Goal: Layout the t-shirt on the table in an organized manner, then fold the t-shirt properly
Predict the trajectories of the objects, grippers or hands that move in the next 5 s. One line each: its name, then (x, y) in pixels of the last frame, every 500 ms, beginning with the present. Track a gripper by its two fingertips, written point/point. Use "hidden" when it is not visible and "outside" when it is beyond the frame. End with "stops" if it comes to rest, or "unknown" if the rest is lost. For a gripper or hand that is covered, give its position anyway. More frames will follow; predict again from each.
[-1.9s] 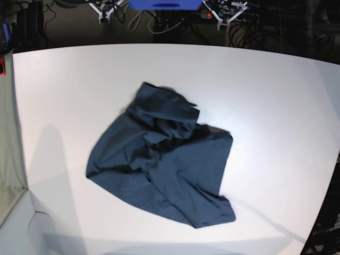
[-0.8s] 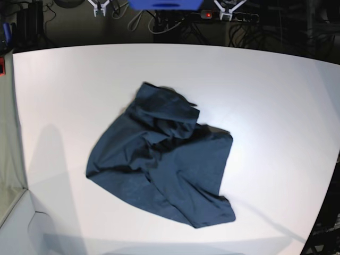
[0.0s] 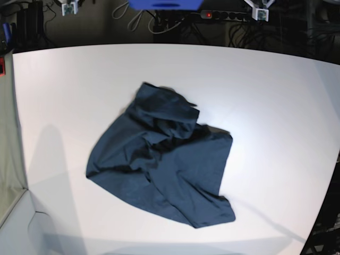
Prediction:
dark blue t-shirt: (165, 159) (165, 159) (165, 159) (165, 159) (166, 160) (163, 155) (138, 148) (127, 144) (128, 144) (128, 144) (131, 146)
robot's left gripper: (245, 14)/(245, 14) (253, 43)/(252, 43) (257, 52)/(249, 51) (264, 61)/(243, 59) (282, 66)/(261, 65) (287, 72)/(266, 72) (285, 84)/(264, 85) (252, 105)/(230, 103) (212, 110)/(192, 109) (193, 112)/(176, 110) (210, 138)/(209, 138)
robot's right gripper: (77, 9)/(76, 9) (76, 53)/(76, 53) (131, 94)/(115, 97) (145, 98)/(130, 101) (169, 93)/(157, 96) (123, 99)/(122, 99) (37, 109)/(36, 108) (36, 98)/(35, 98) (35, 98)/(35, 97) (42, 101)/(41, 100) (45, 98)/(44, 98)

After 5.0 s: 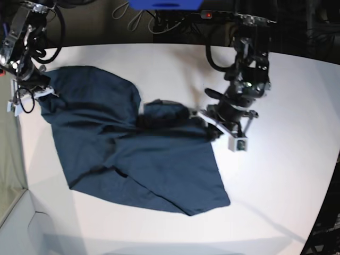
dark blue t-shirt: (131, 146) (151, 145) (154, 145) (154, 145) (154, 145) (153, 143) (158, 139) (183, 128) (190, 125) stops
robot's left gripper: (210, 138)/(209, 138) (242, 184)/(241, 184) (253, 185)/(229, 189) (236, 124)/(207, 128) (223, 121)/(201, 121) (210, 108)/(209, 108) (266, 142)/(264, 141) (313, 149)/(312, 149) (299, 119)/(291, 123) (307, 98)/(284, 101) (286, 92)/(270, 94)
robot's right gripper: (45, 98)/(44, 98) (35, 102)/(34, 102) (42, 100)/(35, 97) (46, 100)/(38, 96) (50, 100)/(43, 97) (53, 100)/(46, 97) (55, 100)/(48, 96) (55, 97)/(47, 94) (58, 93)/(51, 90) (61, 86)/(53, 83) (72, 83)/(64, 80)

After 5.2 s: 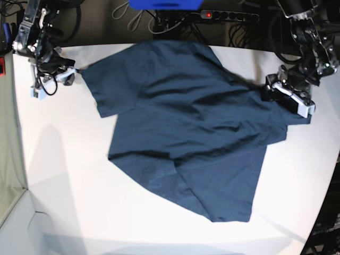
dark blue t-shirt: (190, 123) (190, 123) (191, 121) (197, 115) (203, 112) (205, 111) (205, 111) (205, 111) (188, 113) (157, 117) (152, 118)
robot's left gripper: (279, 96)/(263, 99) (270, 101)/(269, 101) (281, 97)/(280, 97) (275, 54)/(274, 54) (301, 78)/(289, 76) (297, 96)/(278, 95) (265, 103)/(265, 103) (252, 110)/(251, 110) (223, 93)/(223, 93) (202, 127)/(202, 127) (211, 153)/(211, 153)
robot's right gripper: (72, 83)/(64, 80) (72, 83)/(64, 80) (72, 84)/(64, 81) (72, 84)/(64, 82) (72, 85)/(64, 83) (70, 90)/(62, 87) (100, 110)/(99, 110) (147, 88)/(147, 88) (108, 128)/(107, 128) (89, 161)/(88, 161) (135, 103)/(134, 103)

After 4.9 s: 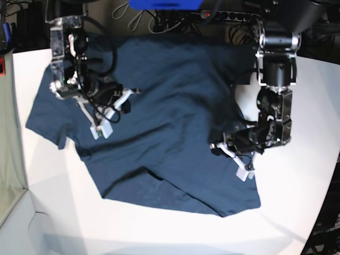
dark blue t-shirt: (152, 118) (152, 118) (147, 127) (132, 124) (131, 123) (133, 123) (133, 123) (133, 123) (136, 124) (145, 126) (152, 128)
robot's left gripper: (213, 152)/(212, 152) (206, 155)/(206, 155) (226, 135)/(226, 135) (236, 106)/(236, 105) (227, 141)/(220, 138) (164, 165)/(143, 155) (173, 174)/(152, 168) (176, 164)/(158, 158) (169, 180)/(168, 179) (228, 208)/(227, 208) (229, 220)/(228, 220)
robot's right gripper: (128, 111)/(128, 111) (144, 91)/(144, 91) (109, 119)/(108, 119) (87, 139)/(87, 139) (107, 129)/(107, 129) (118, 110)/(111, 111) (118, 104)/(111, 105) (119, 105)/(111, 106) (119, 105)/(111, 107) (123, 104)/(115, 105) (128, 87)/(120, 89)

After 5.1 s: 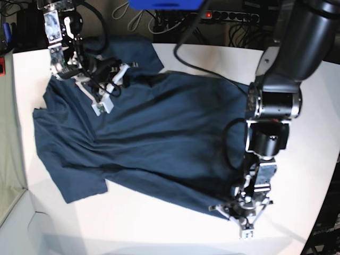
dark blue t-shirt: (153, 128) (154, 127) (155, 127) (183, 120) stops
robot's left gripper: (234, 218)/(232, 218) (255, 220)/(235, 222) (234, 166)/(234, 166) (274, 145)/(274, 145) (281, 147)/(278, 148) (301, 153)/(284, 161) (293, 166)/(277, 174) (272, 168)/(267, 169) (269, 210)/(268, 210) (283, 215)/(266, 222) (258, 173)/(251, 175)
robot's right gripper: (128, 85)/(120, 87) (129, 85)/(121, 86) (128, 85)/(121, 87) (126, 88)/(119, 90) (136, 87)/(128, 90) (135, 90)/(127, 92) (134, 88)/(127, 91) (133, 88)/(125, 90) (133, 85)/(125, 87) (131, 81)/(124, 84) (133, 99)/(126, 102)

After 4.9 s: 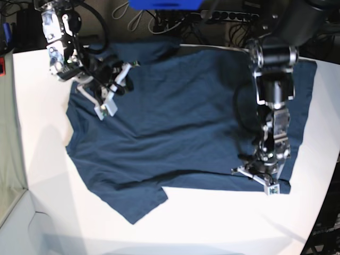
dark blue t-shirt: (184, 121) (186, 119) (186, 116) (187, 113) (187, 110) (187, 110) (188, 110) (188, 110) (187, 110) (186, 110) (184, 113)
robot's left gripper: (257, 177)/(251, 179) (265, 148)/(258, 149) (270, 129)/(263, 130) (255, 155)/(248, 155) (211, 151)/(210, 151) (184, 152)/(183, 152) (218, 200)/(217, 200) (195, 195)/(195, 195) (203, 154)/(203, 154) (209, 150)/(209, 150) (202, 166)/(202, 166)
robot's right gripper: (132, 92)/(124, 95) (129, 126)/(122, 128) (128, 96)/(121, 98) (128, 86)/(121, 89) (142, 87)/(134, 90) (140, 84)/(133, 86) (129, 80)/(122, 82) (126, 82)/(119, 85) (127, 83)/(119, 86) (126, 83)/(119, 85) (124, 86)/(117, 88)

